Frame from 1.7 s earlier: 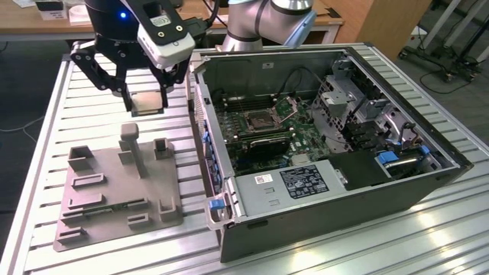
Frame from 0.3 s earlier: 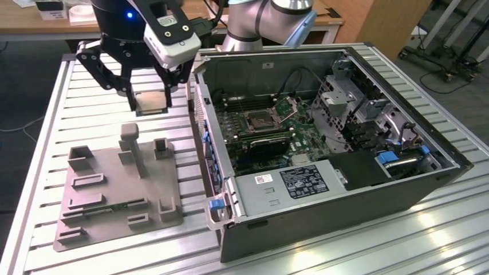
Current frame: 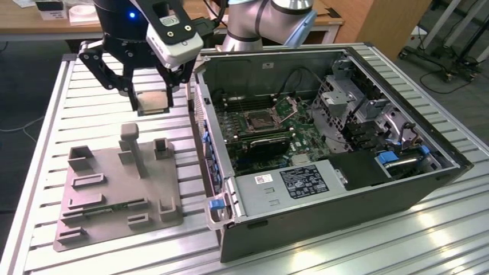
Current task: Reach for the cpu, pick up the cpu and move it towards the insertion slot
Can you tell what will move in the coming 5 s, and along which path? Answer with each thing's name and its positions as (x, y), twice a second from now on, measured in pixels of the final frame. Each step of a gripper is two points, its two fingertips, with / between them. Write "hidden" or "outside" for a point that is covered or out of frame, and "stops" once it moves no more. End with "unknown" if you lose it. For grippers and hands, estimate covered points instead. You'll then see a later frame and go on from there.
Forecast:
square silver CPU chip: (153, 102) (156, 102) (159, 102) (162, 102) (165, 101) (168, 101) (171, 101) (174, 100) (177, 100) (180, 100) (183, 99)
gripper: (171, 102)/(141, 105) (174, 102)/(144, 104) (177, 101)/(147, 104) (180, 101)/(151, 104) (183, 101)/(154, 104) (186, 100)/(157, 103) (189, 100)/(160, 103) (192, 100)/(163, 103) (195, 100)/(166, 102) (198, 99)/(169, 102) (201, 99)/(172, 102)

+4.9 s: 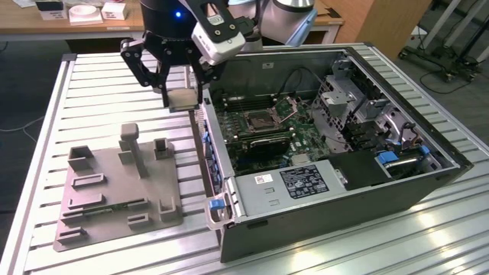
square silver CPU chip: (183, 99) (185, 99) (189, 99) (192, 99) (195, 98) (197, 98) (200, 98) (203, 97) (205, 97) (208, 96) (211, 96)
gripper: (200, 99)/(172, 102) (203, 99)/(175, 102) (206, 99)/(178, 101) (209, 98)/(181, 101) (211, 98)/(184, 101) (214, 98)/(186, 101) (217, 98)/(189, 100) (219, 98)/(192, 100) (222, 97)/(195, 100) (224, 97)/(197, 100) (227, 97)/(200, 99)

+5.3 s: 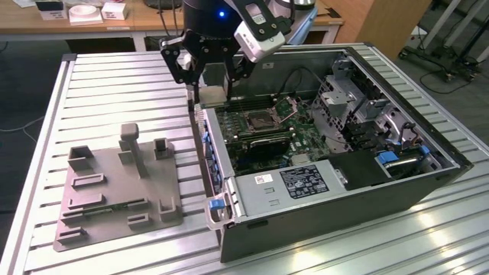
square silver CPU chip: (212, 96) (214, 96) (215, 96) (217, 96) (219, 95) (220, 95) (222, 95) (223, 95) (225, 95) stops
gripper: (228, 97)/(201, 99) (230, 97)/(203, 99) (231, 97)/(205, 99) (232, 96)/(206, 99) (234, 96)/(207, 99) (235, 96)/(209, 99) (237, 96)/(210, 98) (238, 96)/(212, 98) (240, 96)/(214, 98) stops

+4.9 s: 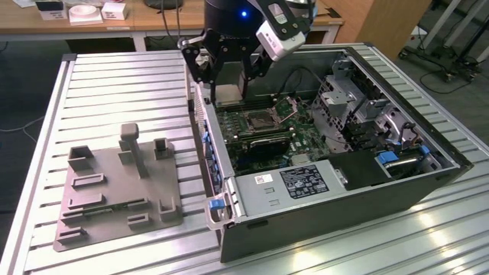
square silver CPU chip: (228, 95) (230, 95) (231, 94) (233, 94) (234, 94) (236, 94) (238, 94) (240, 93) (243, 93) (246, 92) (249, 92)
gripper: (243, 95)/(217, 98) (244, 95)/(218, 98) (246, 95)/(220, 98) (247, 95)/(222, 97) (248, 95)/(223, 97) (250, 95)/(224, 97) (252, 95)/(227, 97) (254, 95)/(229, 97) (257, 94)/(232, 97) (260, 94)/(235, 96) (262, 94)/(237, 96)

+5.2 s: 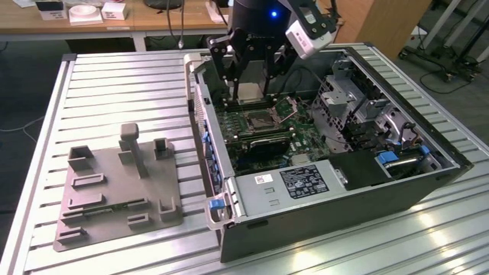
square silver CPU chip: (250, 92) (251, 92) (252, 92) (254, 92) (257, 91) (261, 91) (264, 90) (267, 90) (269, 89) stops
gripper: (263, 94)/(238, 96) (264, 93)/(239, 96) (265, 93)/(241, 95) (267, 93)/(242, 95) (269, 92)/(245, 95) (272, 92)/(248, 94) (276, 92)/(253, 94) (279, 91)/(256, 94) (282, 91)/(258, 93) stops

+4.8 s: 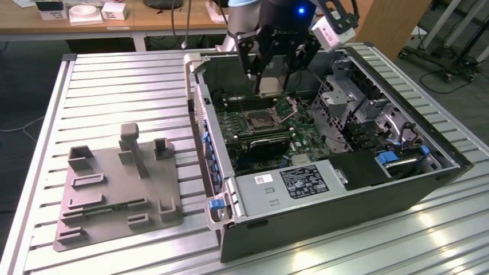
square silver CPU chip: (270, 87) (270, 87) (270, 86) (273, 86) (277, 86) (281, 85) (284, 85) stops
gripper: (282, 88)/(259, 90) (282, 88)/(259, 90) (282, 88)/(259, 90) (285, 88)/(262, 90) (289, 87)/(267, 89) (292, 87)/(270, 89) (295, 87)/(273, 88) (297, 86)/(275, 88) stops

